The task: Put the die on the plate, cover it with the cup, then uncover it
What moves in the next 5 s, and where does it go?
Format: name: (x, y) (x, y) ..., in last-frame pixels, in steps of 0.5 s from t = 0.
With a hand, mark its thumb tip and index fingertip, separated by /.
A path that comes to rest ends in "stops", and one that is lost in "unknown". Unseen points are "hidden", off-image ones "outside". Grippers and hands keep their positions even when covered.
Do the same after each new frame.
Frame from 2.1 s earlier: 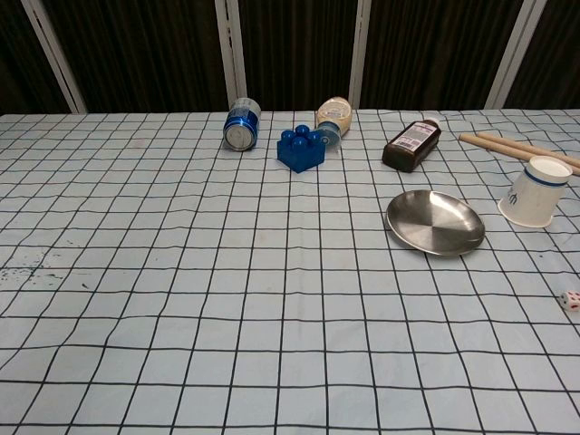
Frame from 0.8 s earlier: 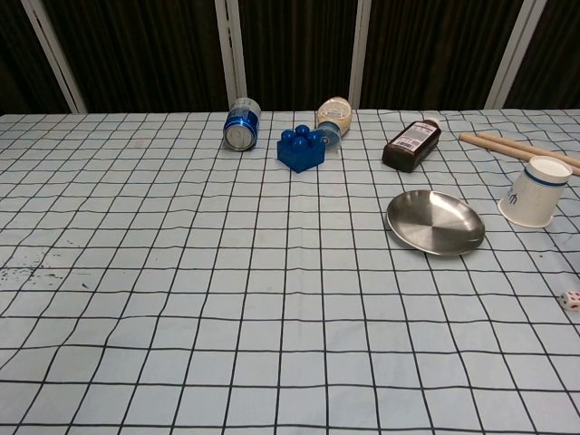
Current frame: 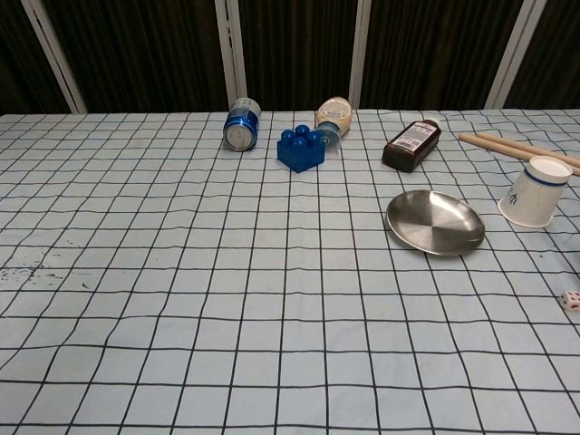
white die: (571, 301) (571, 301) (571, 301) (571, 301) (571, 301) (571, 301) (571, 301) (570, 292) (549, 252) (453, 224) (431, 217)
five-fingered robot hand: outside (578, 307)/(578, 271) (578, 308)/(576, 276) (578, 308)/(566, 276) (575, 308)/(563, 279) (574, 308)/(567, 285) (572, 309)/(568, 288) (569, 300)/(571, 281) (550, 261)/(548, 240) (456, 233)/(452, 212) (433, 224)/(429, 207)

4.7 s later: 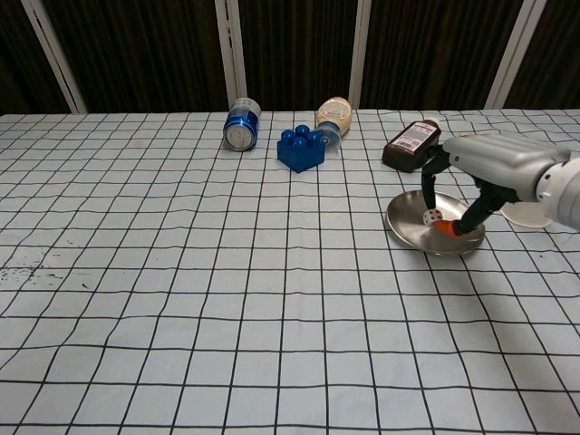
white paper cup: (536, 192) (536, 192) (536, 192) (536, 192) (536, 192) (536, 192) (536, 192) (535, 191) (531, 190) (516, 176) (459, 184)
five-fingered robot hand: (435, 225)/(430, 207) (432, 223)/(429, 207) (433, 224)/(427, 207) (444, 225)/(428, 178) (483, 200)/(462, 129) (551, 194)/(552, 132) (560, 202)/(569, 153) (552, 191)/(568, 162) (546, 185)/(565, 161) (532, 171)/(549, 144) (475, 179)/(490, 150)

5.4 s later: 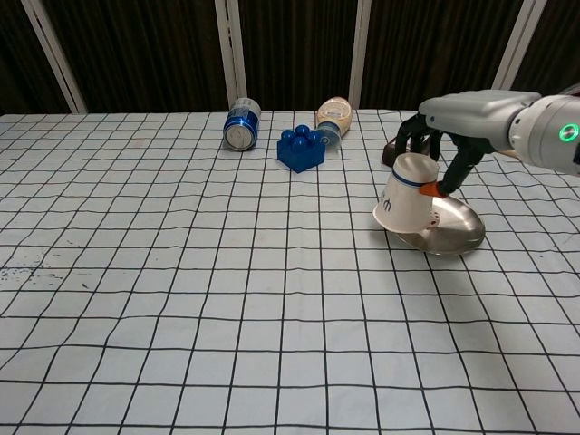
white paper cup: (407, 195) (438, 192) (445, 204) (434, 201) (450, 200) (452, 216) (423, 216) (444, 201) (440, 206) (432, 207) (445, 194)
round metal plate: (436, 222) (436, 222) (435, 222) (433, 222) (440, 221) (441, 228) (427, 232) (434, 223) (433, 222) (428, 221) (434, 217)
five-fingered robot hand: (421, 189)/(434, 159) (450, 186)/(465, 157) (458, 200)/(473, 171) (445, 199)/(459, 169) (463, 198)/(476, 168) (466, 215)/(476, 182) (435, 220)/(444, 184) (455, 206)/(467, 171) (449, 212)/(460, 175) (441, 213)/(452, 176) (454, 201)/(467, 165)

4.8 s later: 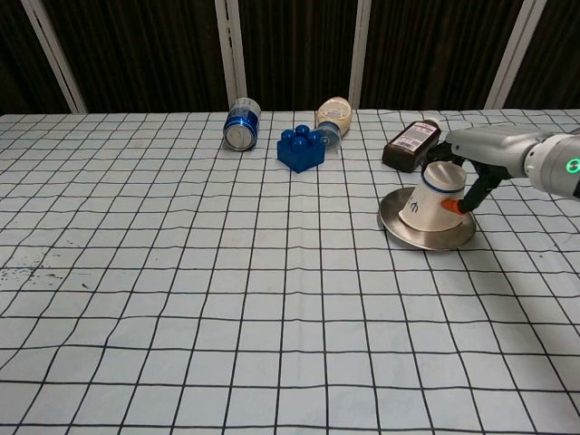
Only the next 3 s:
white paper cup: (434, 198) (461, 189) (511, 157) (557, 177) (553, 195) stops
round metal plate: (427, 218) (444, 216) stops
five-fingered robot hand: (443, 204)/(455, 169) (471, 196)/(484, 159) (521, 164)/(535, 125) (569, 183)/(578, 146) (567, 203)/(575, 157) (578, 199)/(578, 138) outside

